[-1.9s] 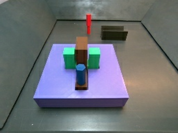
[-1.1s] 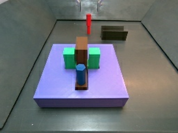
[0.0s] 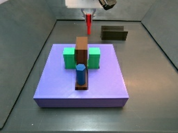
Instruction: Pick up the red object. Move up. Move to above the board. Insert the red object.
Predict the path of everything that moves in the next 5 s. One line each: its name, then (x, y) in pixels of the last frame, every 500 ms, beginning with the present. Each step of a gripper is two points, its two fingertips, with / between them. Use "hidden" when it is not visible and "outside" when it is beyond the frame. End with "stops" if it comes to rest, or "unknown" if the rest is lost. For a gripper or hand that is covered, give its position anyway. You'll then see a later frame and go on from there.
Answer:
red peg: (89, 24) (88, 24) (88, 24) (89, 16) (89, 0) hidden hidden hidden (86, 5) (85, 15) (84, 23)
gripper: (92, 21)/(85, 21) (91, 22)/(84, 22) (92, 22)/(85, 22) (93, 12)/(85, 12) outside outside outside outside outside (91, 11)/(77, 11) (90, 20)/(77, 20)

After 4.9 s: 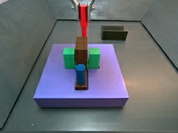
red peg: (84, 23) (84, 24) (83, 26) (83, 28) (84, 32) (84, 34) (83, 33) (82, 34) (82, 36) (83, 39) (83, 43)
gripper: (90, 19)/(77, 18) (89, 22)/(77, 22) (89, 22)/(77, 22) (88, 23)/(76, 23) (90, 29)/(78, 28) (90, 30)/(78, 30) (88, 29)/(76, 29) (88, 30)/(76, 29) (87, 32)/(76, 32) (88, 37)/(77, 36) (88, 39)/(78, 38)

